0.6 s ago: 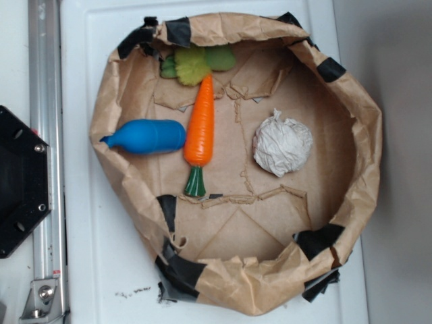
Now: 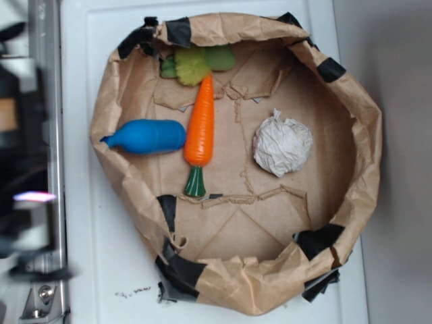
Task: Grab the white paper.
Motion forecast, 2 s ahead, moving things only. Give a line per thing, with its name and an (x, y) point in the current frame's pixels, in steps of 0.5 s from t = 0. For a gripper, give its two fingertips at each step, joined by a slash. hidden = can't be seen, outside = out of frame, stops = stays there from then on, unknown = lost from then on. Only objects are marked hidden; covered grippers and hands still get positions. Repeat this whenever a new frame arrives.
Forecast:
crumpled white paper ball: (282, 144) hidden hidden (286, 143) (278, 127)
black robot gripper: (13, 115)/(13, 199) (192, 96)/(188, 170) (282, 105)/(278, 172) (287, 119)/(281, 161) (277, 107)/(271, 142)

